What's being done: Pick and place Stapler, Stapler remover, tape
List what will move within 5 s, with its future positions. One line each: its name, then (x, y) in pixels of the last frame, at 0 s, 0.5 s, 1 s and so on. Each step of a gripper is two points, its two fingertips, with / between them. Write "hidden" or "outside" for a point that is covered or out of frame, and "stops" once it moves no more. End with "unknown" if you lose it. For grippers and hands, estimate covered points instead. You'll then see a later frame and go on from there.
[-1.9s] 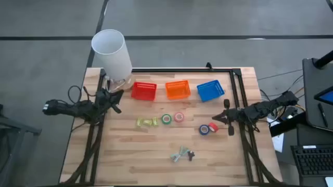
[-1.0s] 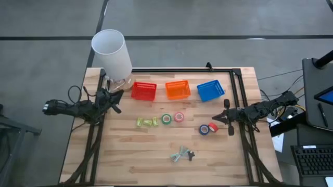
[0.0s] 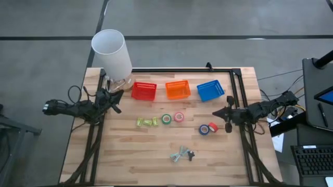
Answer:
red tape roll: (213, 127) (213, 127) (213, 127) (213, 127) hidden hidden hidden hidden hidden hidden (207, 89)
robot's right gripper: (212, 114)/(212, 114) (215, 110)/(215, 110) (210, 120)/(210, 120) (202, 125)/(202, 124) (209, 122)/(213, 117) (210, 126)/(214, 120) (212, 128)/(216, 123) (213, 127)/(215, 125) (215, 110)/(217, 108) (211, 91)/(214, 89) (208, 91)/(210, 89)

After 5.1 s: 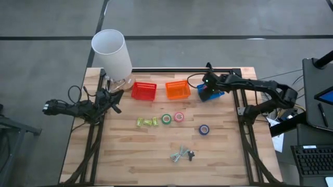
robot's right gripper: (206, 92)/(209, 91) (206, 93)/(209, 91) (206, 92)/(212, 89) (207, 93)/(210, 91) (203, 95)/(206, 94) (207, 93)/(211, 90) (210, 91)/(213, 89) (204, 100)/(206, 97) (204, 122)/(206, 118) (205, 127)/(207, 121) (206, 127)/(208, 123)

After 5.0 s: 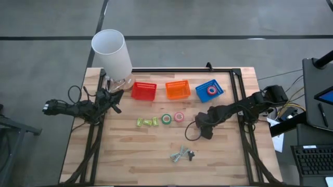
robot's right gripper: (206, 127)/(208, 123) (205, 119)/(206, 119) (209, 89)/(210, 88) (211, 88)/(212, 87) (208, 91)/(209, 91) (205, 93)/(206, 92) (203, 95)/(206, 92) (200, 93)/(204, 90) (188, 101)/(192, 97) (184, 108)/(187, 103) (181, 113)/(184, 108)

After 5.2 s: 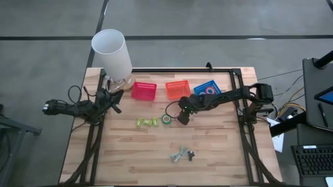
pink tape roll: (179, 117) (179, 117) (182, 115) (190, 105) (200, 91) hidden hidden hidden hidden hidden (211, 89)
robot's right gripper: (180, 114)/(183, 109) (180, 115)/(182, 112) (183, 113)/(183, 113) (190, 103)/(191, 102) (205, 89)/(206, 88) (213, 88)/(214, 88) (212, 87)/(213, 87) (212, 88)/(214, 86) (208, 89)/(213, 85) (192, 101)/(195, 96) (179, 112)/(183, 108)

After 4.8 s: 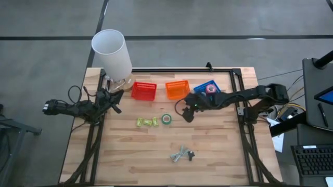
green tape roll: (166, 119) (166, 119) (166, 119) (168, 119) (174, 120) hidden hidden hidden hidden hidden hidden
robot's right gripper: (183, 110)/(186, 105) (172, 114)/(175, 110) (168, 117)/(171, 112) (170, 116)/(171, 115) (176, 117)/(176, 116) (190, 106)/(191, 105) (200, 93)/(201, 92) (208, 88)/(209, 87) (205, 90)/(206, 89) (204, 91)/(204, 90) (203, 92)/(206, 89)

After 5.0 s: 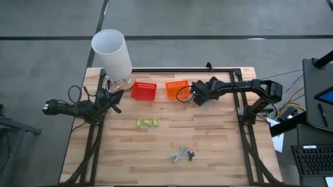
robot's right gripper: (203, 92)/(206, 89) (201, 94)/(204, 90) (199, 101)/(200, 100) (197, 113)/(197, 113) (193, 141)/(193, 141) (196, 152)/(197, 150) (194, 159)/(196, 154) (194, 157)/(195, 154) (192, 156)/(193, 153) (193, 155)/(193, 154) (192, 152)/(192, 152)

